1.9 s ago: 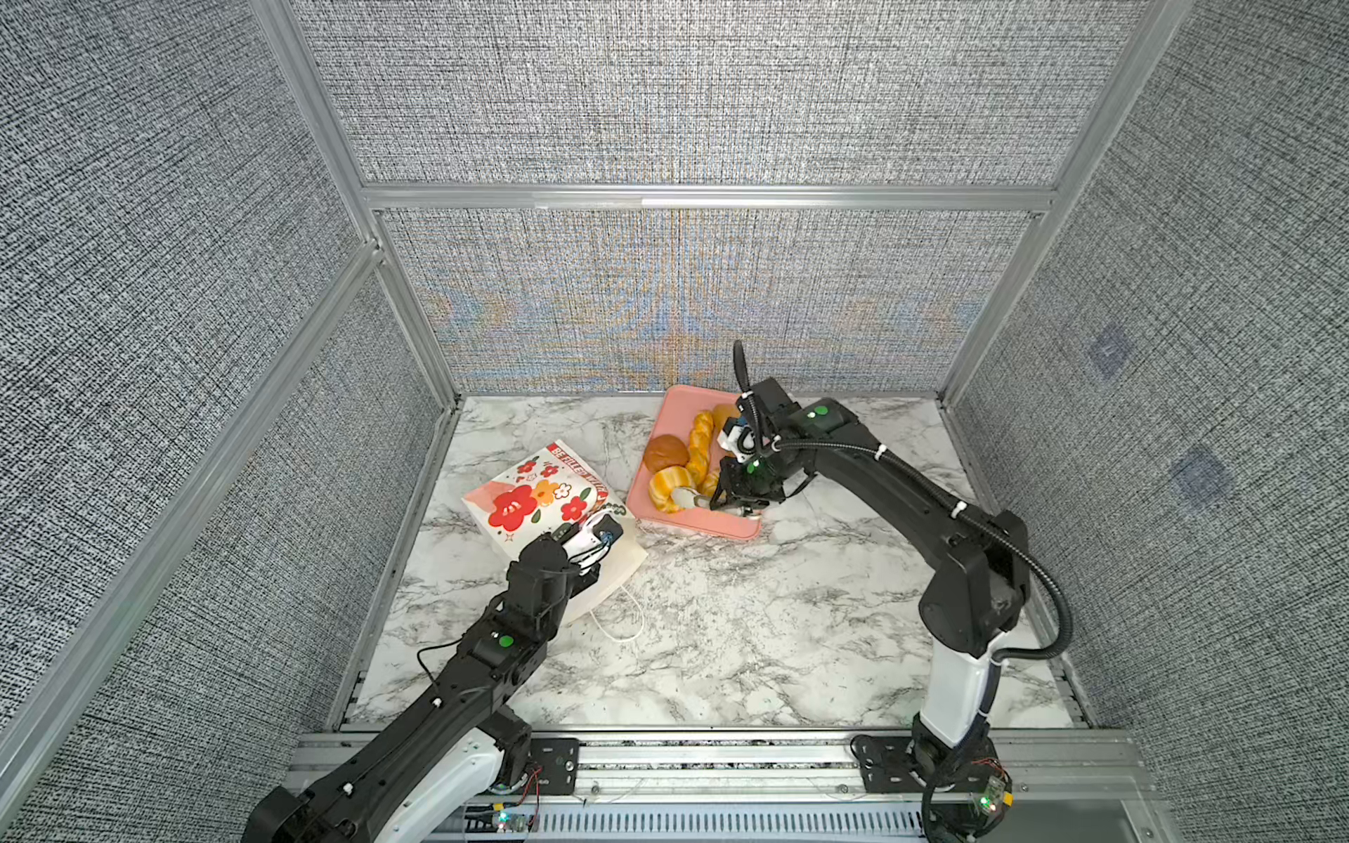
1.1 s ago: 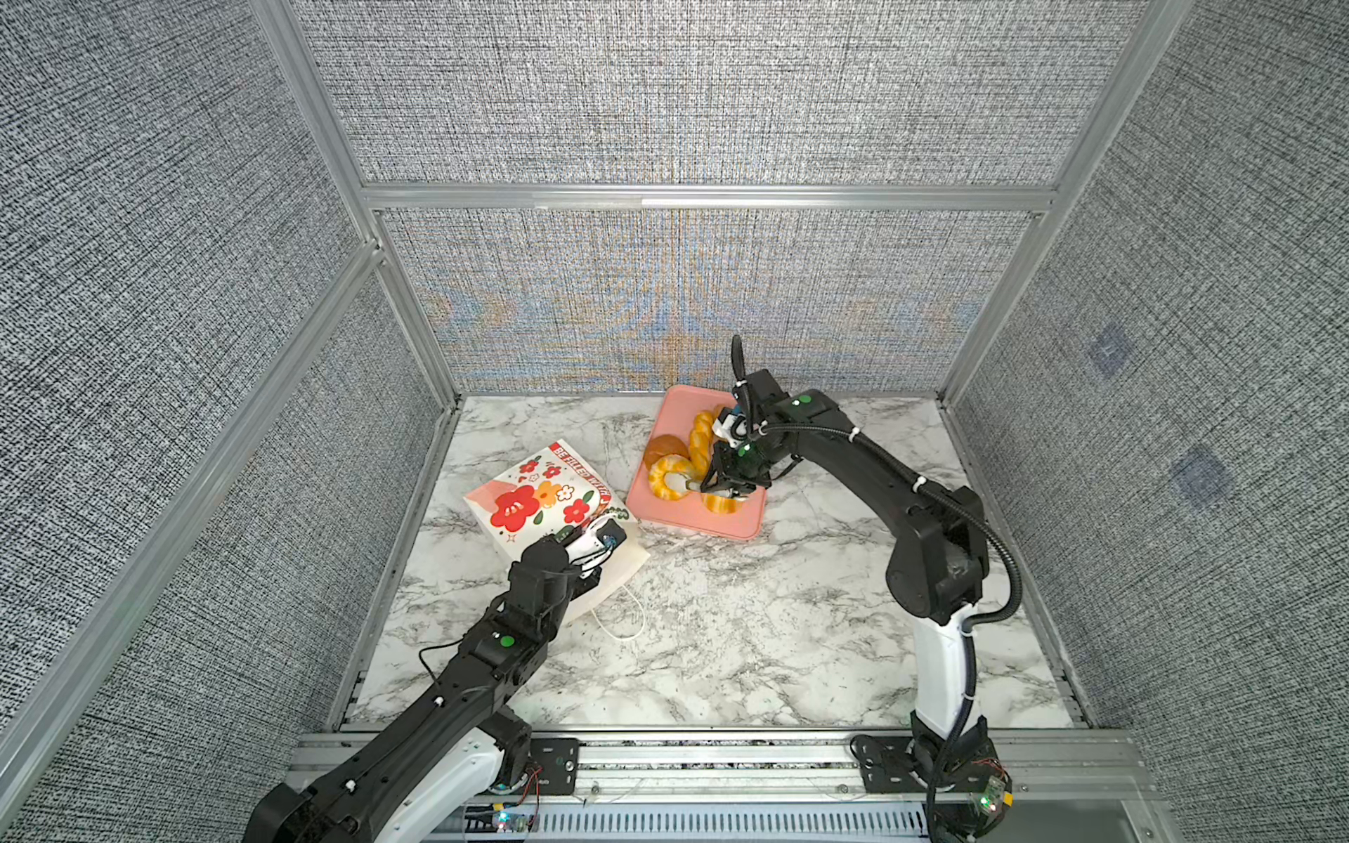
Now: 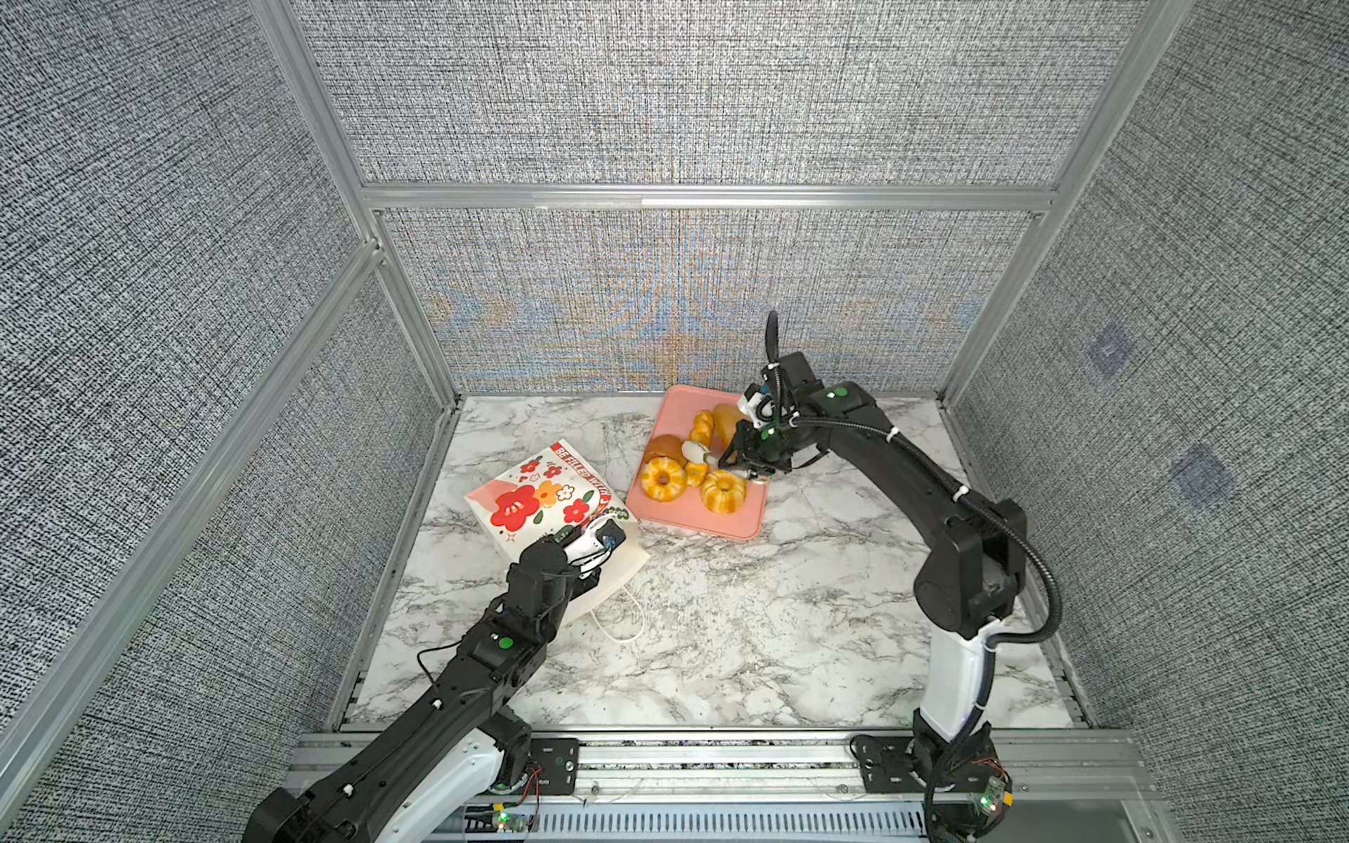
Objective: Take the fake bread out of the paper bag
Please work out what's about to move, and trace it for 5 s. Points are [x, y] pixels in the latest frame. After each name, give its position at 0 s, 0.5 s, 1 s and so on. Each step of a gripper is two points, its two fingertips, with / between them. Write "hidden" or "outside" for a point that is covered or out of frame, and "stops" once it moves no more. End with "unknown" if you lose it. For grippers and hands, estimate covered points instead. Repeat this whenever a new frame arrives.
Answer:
white-tipped tongs: [719, 462] [704, 453] [721, 468] [748, 494] [729, 593] [659, 593] [652, 589] [646, 566] [625, 561] [620, 561] [629, 569]
robot's right gripper: [721, 466]/[730, 468] [707, 457]/[715, 460] [717, 487]/[726, 490] [762, 494]/[772, 495] [735, 616]/[748, 616] [655, 597]/[671, 596] [664, 600]/[674, 587] [644, 577]/[654, 559] [623, 571]/[636, 552] [623, 569]/[636, 553] [640, 582]/[645, 575]

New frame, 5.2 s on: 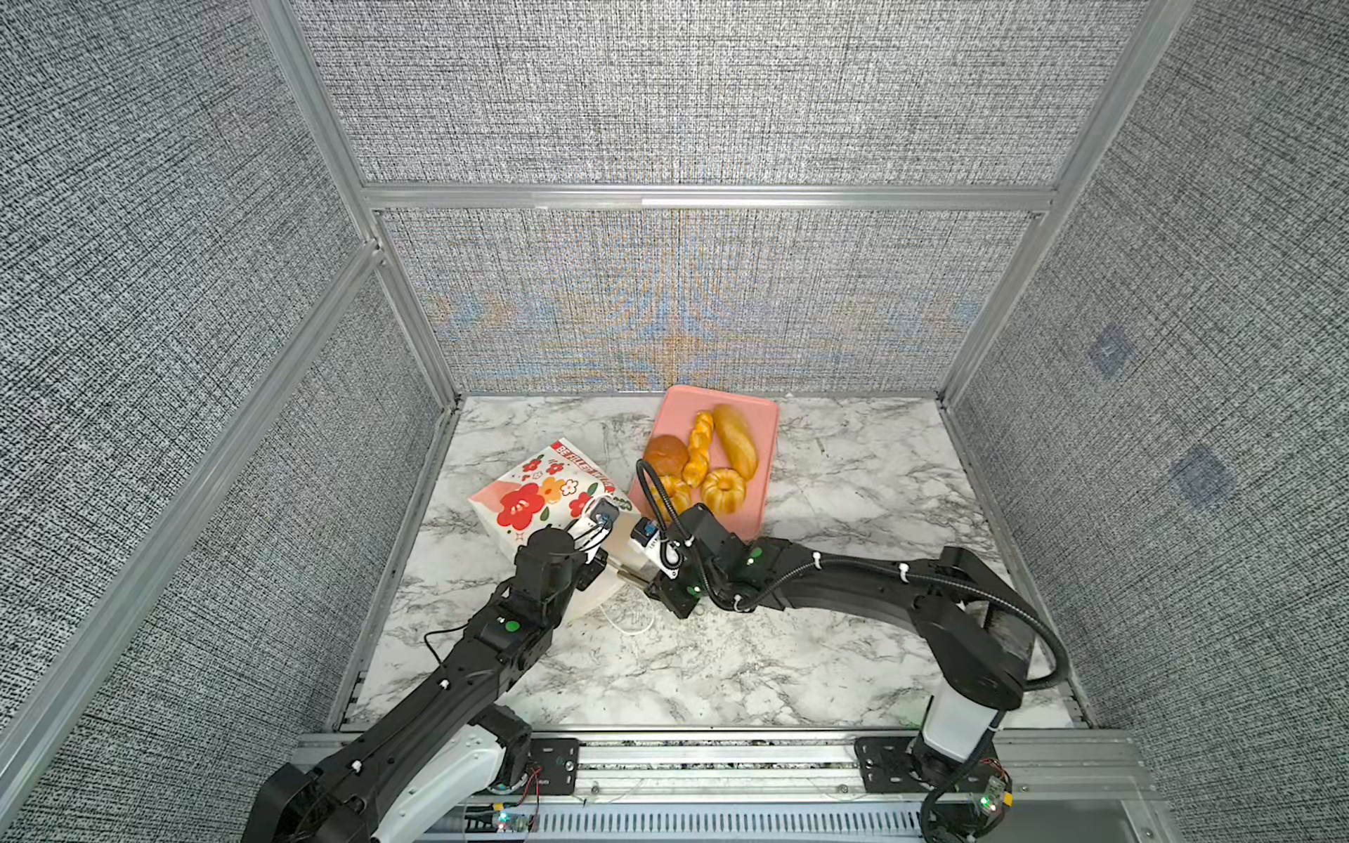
floral paper bag: [556, 521] [548, 516] [533, 506] [521, 506] [527, 514] [542, 516] [544, 518] [548, 519] [553, 522] stops
white-tipped tongs: [634, 575] [658, 575] [698, 561] [776, 508] [805, 443] [780, 440] [780, 447] [782, 459] [729, 520] [660, 588] [615, 573]
yellow ridged bread roll: hidden [605, 546] [641, 525] [719, 453] [780, 405] [759, 413] [759, 418] stops
robot's left gripper: [583, 520]/[584, 521] [577, 514]/[578, 515] [570, 490]/[571, 490] [553, 492]/[554, 493] [560, 511]/[561, 512] [564, 508]/[566, 509] [566, 509]/[567, 510] [568, 513]/[569, 514] [570, 522]/[571, 522] stops
robot's right gripper: [648, 590]/[654, 583] [674, 593]/[682, 587] [712, 584]/[720, 580] [781, 531]/[790, 530] [800, 455]/[809, 458] [777, 451]/[784, 455] [769, 455]/[782, 461] [781, 466]/[795, 473] [747, 564]/[759, 565] [675, 602]/[687, 601] [623, 587]/[635, 588]

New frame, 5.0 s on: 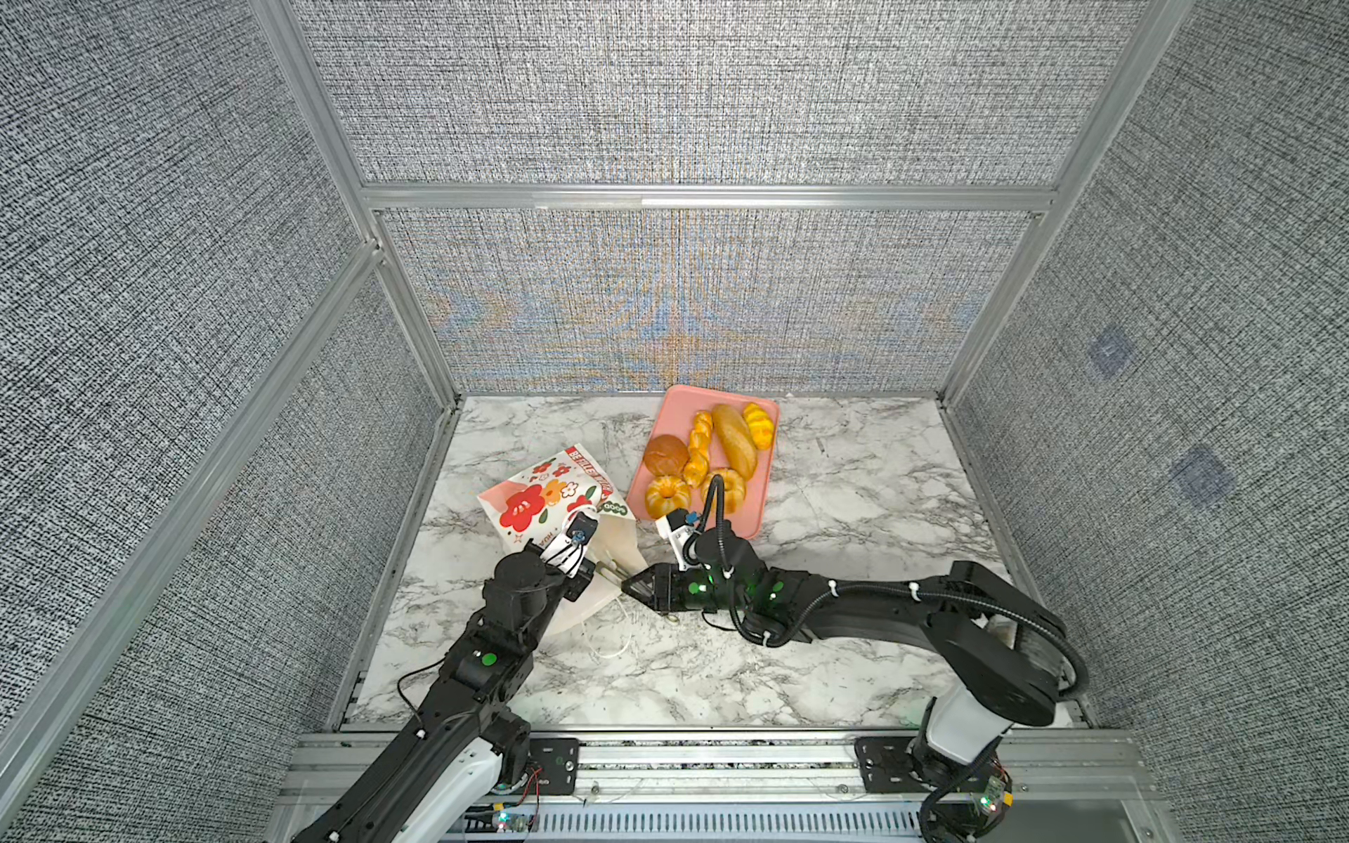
white-tipped tongs: [615, 573] [597, 544] [590, 527] [592, 527] [619, 553] [634, 563] [634, 564] [618, 557] [602, 549] [597, 543] [612, 552]
robot's right gripper: [623, 587]/[635, 588] [602, 545]/[613, 550] [588, 520]/[602, 528] [598, 531]/[607, 535] [624, 563]/[632, 566] [629, 572]/[638, 575] [646, 579]/[657, 583] [613, 571]/[626, 573] [606, 559]/[619, 564] [590, 553]/[605, 560] [605, 558]/[609, 560]

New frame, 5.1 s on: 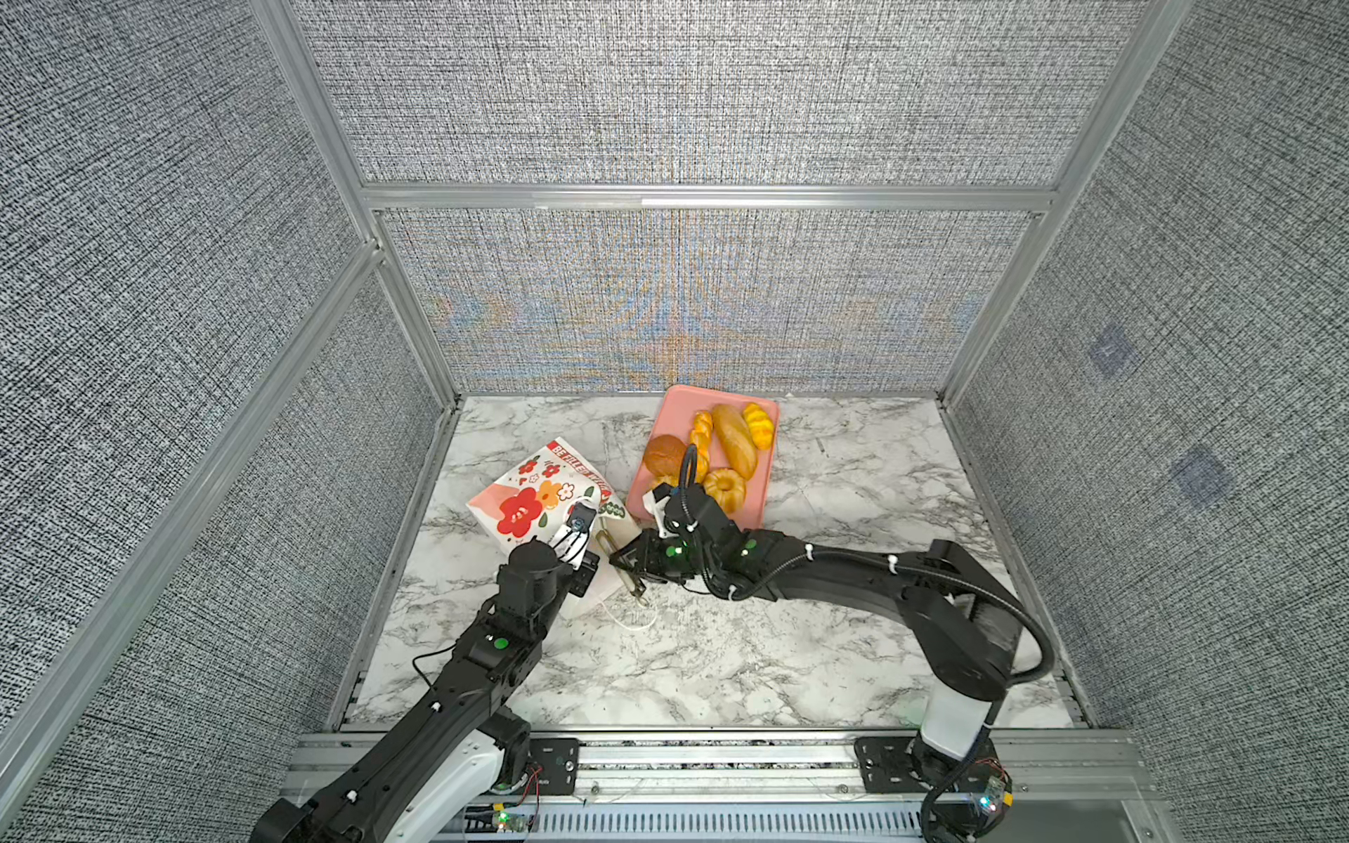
white-tipped tongs: [615, 554] [660, 564] [705, 490] [731, 432] [722, 425] [715, 422] [716, 423] [712, 416] [693, 416] [683, 430] [675, 436]
pale round bun: hidden [620, 523] [664, 450] [695, 395] [687, 392] [679, 400] [675, 418] [677, 419] [677, 419] [677, 419] hidden
robot's left gripper: [579, 526]/[580, 527] [561, 510]/[562, 511] [554, 515]/[555, 516] [565, 517]/[566, 517] stops
robot's right gripper: [614, 561]/[618, 562] [666, 586]/[672, 586] [740, 486]/[746, 488] [723, 432]/[727, 435] [720, 426]/[724, 428] [713, 434]/[717, 437] [717, 426]/[727, 433] [728, 418]/[742, 422] [692, 435]/[707, 427] [686, 440]/[701, 431] [675, 443]/[690, 433]

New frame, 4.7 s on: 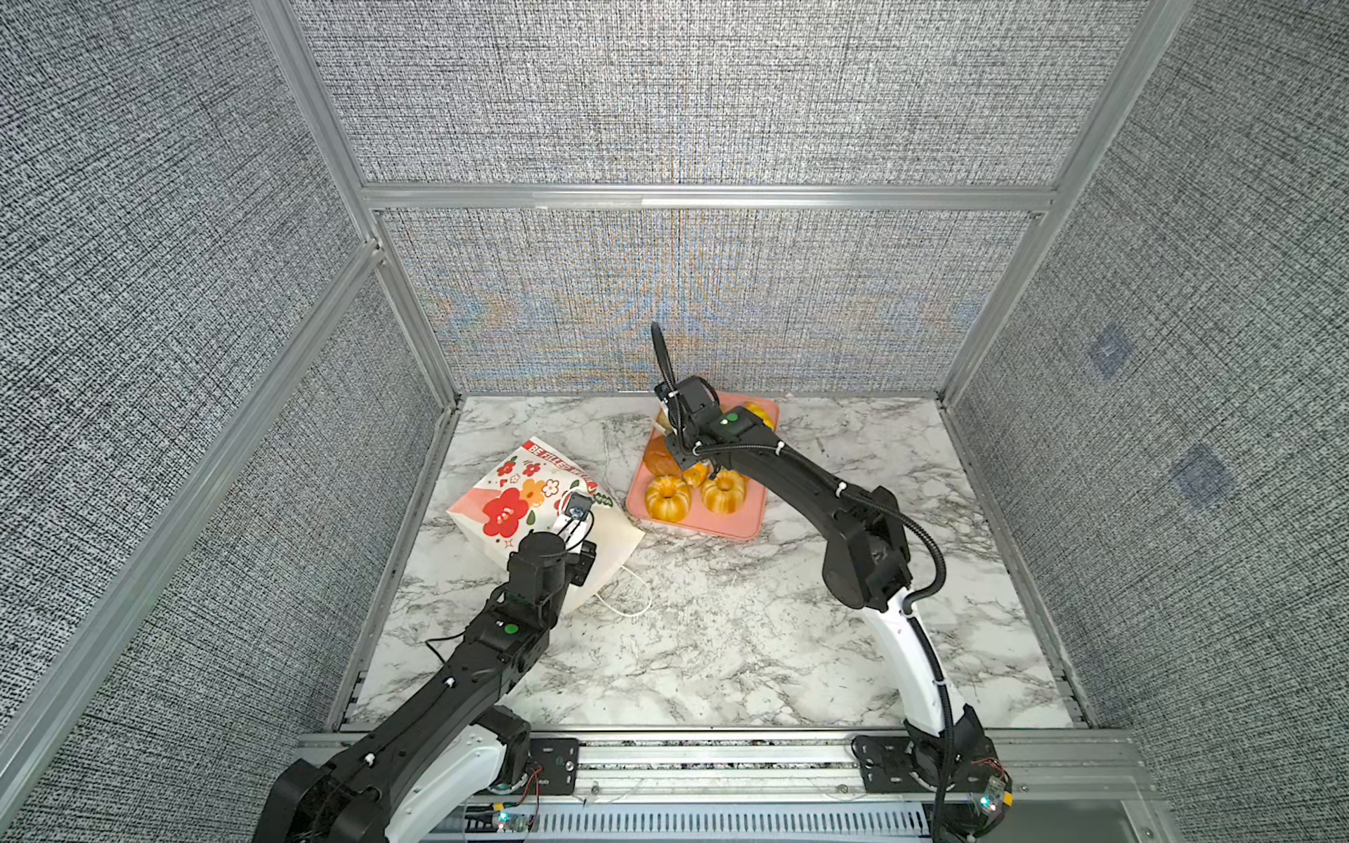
white-tipped tongs: [679, 432] [672, 438] [694, 428] [723, 424] [712, 463] [688, 578] [627, 587] [600, 569] [601, 561] [603, 565] [598, 550]
robot's right gripper: [682, 442]/[697, 433] [680, 451]/[695, 441] [702, 436]/[704, 435] [714, 425]/[719, 426] [727, 474]/[731, 476] [709, 607]/[712, 607] [627, 602]/[630, 603] [596, 579]/[601, 584] [600, 567]/[608, 576] [609, 565]/[618, 578] [595, 550]/[604, 564]

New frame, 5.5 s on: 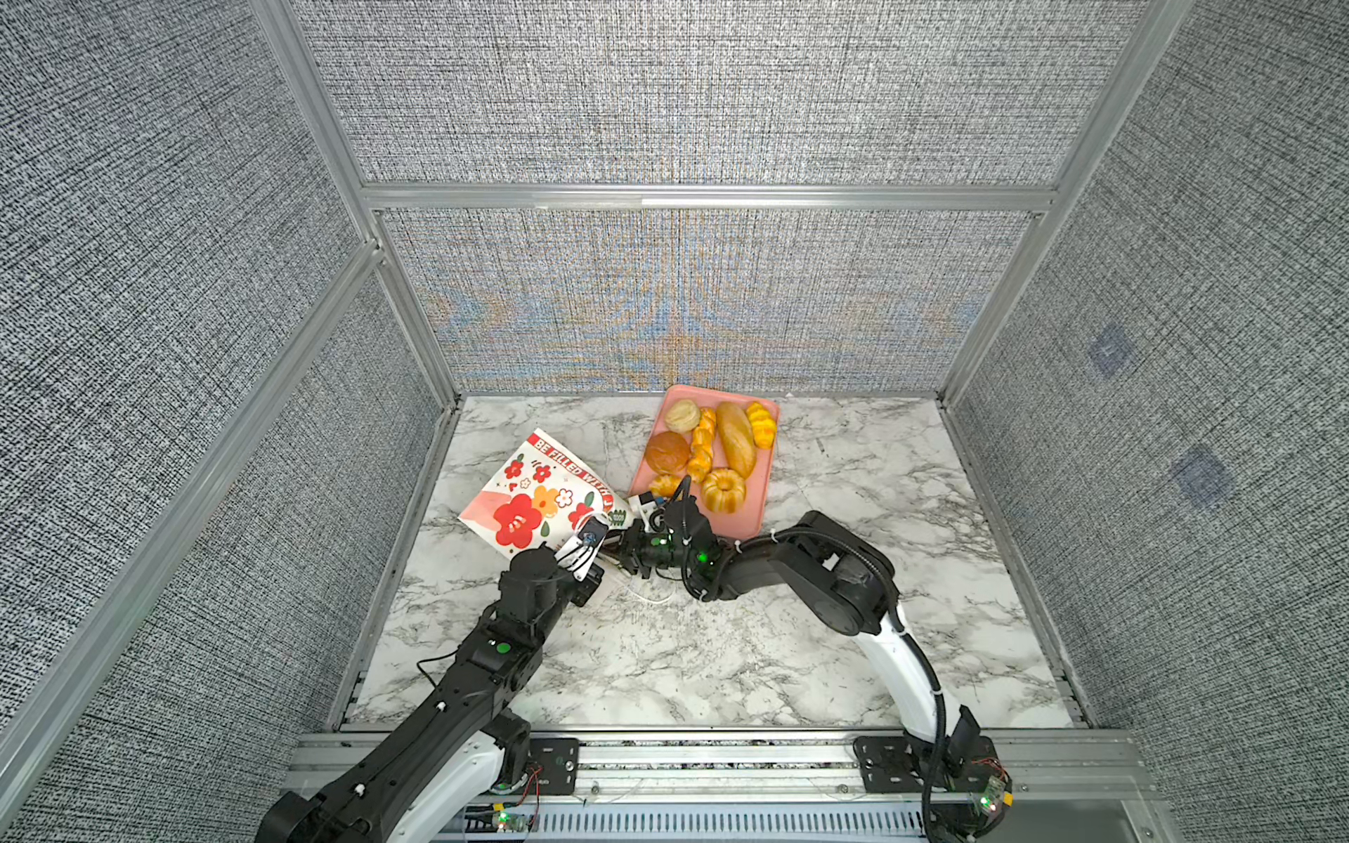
white-tipped tongs: [592, 535] [638, 537] [683, 539] [748, 527] [804, 508] stops
yellow croissant: hidden hidden hidden [692, 500] [750, 491] [749, 498] stops
robot's left gripper: [589, 536]/[590, 536] [582, 523]/[583, 524] [573, 510]/[574, 510] [572, 499]/[573, 499] [569, 508]/[570, 508] [570, 516]/[571, 517] stops
robot's right gripper: [590, 543]/[594, 549] [620, 563]/[624, 568] [663, 569]/[668, 572] [775, 534]/[781, 535] [818, 520]/[825, 522] [809, 513]/[815, 516] [806, 516]/[811, 520] [810, 514]/[814, 518] [814, 521]/[819, 525] [813, 519]/[820, 525] [814, 506]/[826, 514]

